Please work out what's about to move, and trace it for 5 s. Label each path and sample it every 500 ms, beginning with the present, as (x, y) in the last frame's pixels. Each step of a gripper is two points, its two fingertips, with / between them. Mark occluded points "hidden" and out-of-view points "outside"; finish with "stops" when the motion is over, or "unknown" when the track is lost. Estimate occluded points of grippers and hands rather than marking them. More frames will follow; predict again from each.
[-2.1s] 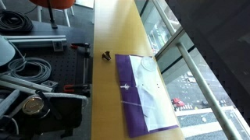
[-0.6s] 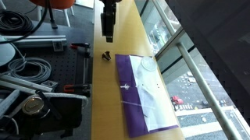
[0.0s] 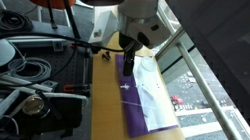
clear plastic straw: (138, 105) (138, 105) (138, 105) (138, 105) hidden hidden hidden (135, 74) (133, 56) (132, 42) (137, 45)
gripper: (126, 75)/(127, 57) (138, 95)/(138, 77) (141, 109)/(141, 91) (137, 110)/(137, 93) (132, 111)/(133, 98) (132, 111)/(132, 107) (130, 104)/(130, 104) (129, 72)/(129, 71) (126, 37)/(127, 37) (130, 41)/(130, 41) (137, 43)/(137, 43)

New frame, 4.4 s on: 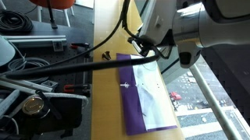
clear plastic straw: (132, 42) (136, 45) (140, 47) (144, 49) (145, 49) (146, 47) (148, 47) (148, 47) (148, 48) (148, 49) (146, 49)
gripper: (129, 42)/(129, 42) (136, 41)/(136, 41) (139, 48)/(139, 48) (143, 47)/(143, 47) (144, 45)/(144, 45) (145, 43)/(145, 43) (146, 42)/(147, 42) (147, 43)/(147, 43) (146, 43)/(147, 43) (146, 46)/(147, 46) (146, 48)/(155, 43)

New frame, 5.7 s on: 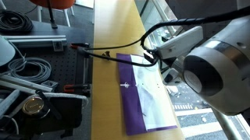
clear round plastic cup lid: (150, 64) (150, 64) (150, 64) (150, 64) (150, 64) (150, 64) (150, 65) (149, 66) (150, 69) (152, 71) (152, 71)
gripper: (144, 48)/(160, 39) (136, 41)/(150, 33) (143, 37)/(157, 25) (137, 40)/(151, 27) (127, 41)/(140, 28) (123, 45)/(134, 34) (125, 43)/(129, 39) (127, 41)/(127, 41) (131, 38)/(131, 38) (140, 37)/(140, 37) (145, 28)/(145, 27)

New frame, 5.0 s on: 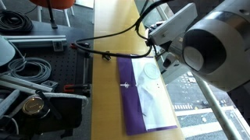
gripper: (145, 28)/(145, 27) (137, 20)/(138, 20) (131, 12)/(131, 12) (131, 24)/(131, 24) (132, 32)/(132, 32) (134, 36)/(134, 36) (133, 34)/(134, 34) (133, 33)/(133, 33) (135, 30)/(136, 30) (133, 31)/(133, 31) (131, 36)/(131, 36)

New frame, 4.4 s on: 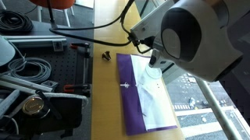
gripper: (134, 30)/(134, 30) (131, 35)/(131, 35) (130, 37)/(130, 37) (132, 36)/(132, 36) (133, 37)/(133, 37) (132, 39)/(133, 39) (132, 39)/(132, 39) (135, 35)/(135, 35) (138, 36)/(138, 36) (139, 38)/(139, 38) (138, 33)/(138, 33)

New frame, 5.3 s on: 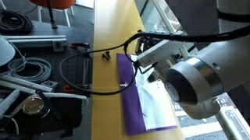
gripper: (138, 33)/(138, 32) (142, 36)/(142, 36) (141, 34)/(141, 33) (140, 34)/(140, 34) (140, 35)/(140, 35) (138, 35)/(138, 35) (139, 34)/(139, 34) (140, 31)/(140, 31) (137, 34)/(138, 34) (136, 36)/(136, 36) (136, 39)/(136, 38)

